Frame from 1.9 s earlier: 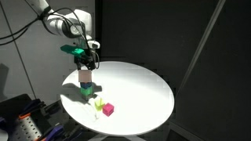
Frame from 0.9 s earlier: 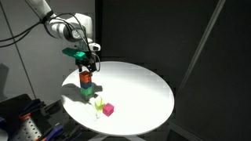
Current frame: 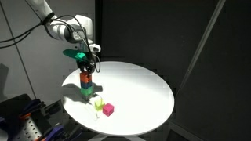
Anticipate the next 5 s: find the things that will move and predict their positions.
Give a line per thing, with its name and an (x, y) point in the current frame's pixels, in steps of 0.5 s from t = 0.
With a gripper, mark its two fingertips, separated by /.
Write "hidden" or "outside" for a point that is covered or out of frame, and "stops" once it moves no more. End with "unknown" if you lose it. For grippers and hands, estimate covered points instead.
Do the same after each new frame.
orange cube: (85, 77) (87, 76) (88, 74) (92, 76) (95, 78) (94, 81) (95, 85) (97, 88) (99, 90) (103, 93) (105, 96)
gripper: (89, 78)/(83, 75) (89, 76)/(84, 74) (91, 75)/(86, 73) (94, 76)/(89, 74) (97, 78)/(92, 75) (98, 81)/(93, 78) (97, 85)/(92, 82) (98, 89)/(93, 86) (102, 91)/(97, 88) (106, 94)/(101, 91) (108, 97)/(103, 94)

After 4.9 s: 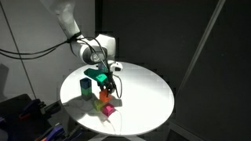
orange cube: (105, 96) (106, 96) (108, 96) (109, 96) (109, 95) (109, 95) (109, 96) stops
gripper: (108, 97)/(103, 93) (109, 99)/(104, 95) (111, 98)/(106, 94) (111, 97)/(106, 94) (111, 95)/(106, 92) (112, 95)/(107, 92) (112, 97)/(107, 94) (112, 97)/(107, 94) (112, 97)/(107, 94) stops

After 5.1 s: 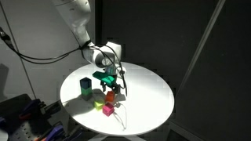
gripper: (114, 97)/(105, 92) (114, 92)/(104, 87) (110, 87)/(100, 83) (105, 82)/(95, 78) (100, 80)/(89, 76) (94, 79)/(83, 75) (93, 79)/(83, 75) (96, 83)/(86, 78) (100, 92)/(91, 86) (103, 100)/(94, 92) (103, 104)/(94, 96)

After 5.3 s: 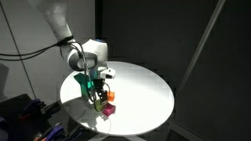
gripper: (101, 104)/(94, 96) (99, 101)/(92, 94) (101, 102)/(94, 95) (104, 106)/(98, 98) (108, 106)/(102, 98) (112, 107)/(105, 98) (112, 107)/(105, 99) (114, 109)/(107, 100) (114, 110)/(107, 101) stops

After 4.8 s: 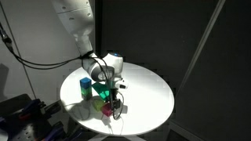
pink cube: (107, 110) (107, 110) (107, 110) (107, 110) (109, 111) (109, 111) (110, 109) (110, 106) (110, 103) (109, 101) (108, 99)
gripper: (114, 111)/(107, 103) (115, 111)/(108, 103) (115, 111)/(108, 103) (115, 112)/(108, 103) (113, 112)/(108, 107) (113, 111)/(109, 106) (113, 110)/(109, 106) (114, 107)/(109, 103) (115, 103)/(110, 99) (113, 100)/(108, 97) (111, 99)/(106, 95)

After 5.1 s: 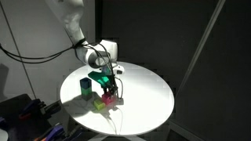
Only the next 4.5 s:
pink cube: (107, 99) (105, 98) (103, 98) (102, 98) (101, 98) stops
gripper: (111, 98)/(106, 95) (109, 98)/(104, 95) (107, 98)/(102, 95) (106, 97)/(101, 94) (105, 98)/(100, 94) (104, 99)/(99, 95) (105, 99)/(98, 94) (105, 97)/(97, 91) (103, 93)/(94, 88) (99, 88)/(90, 83)

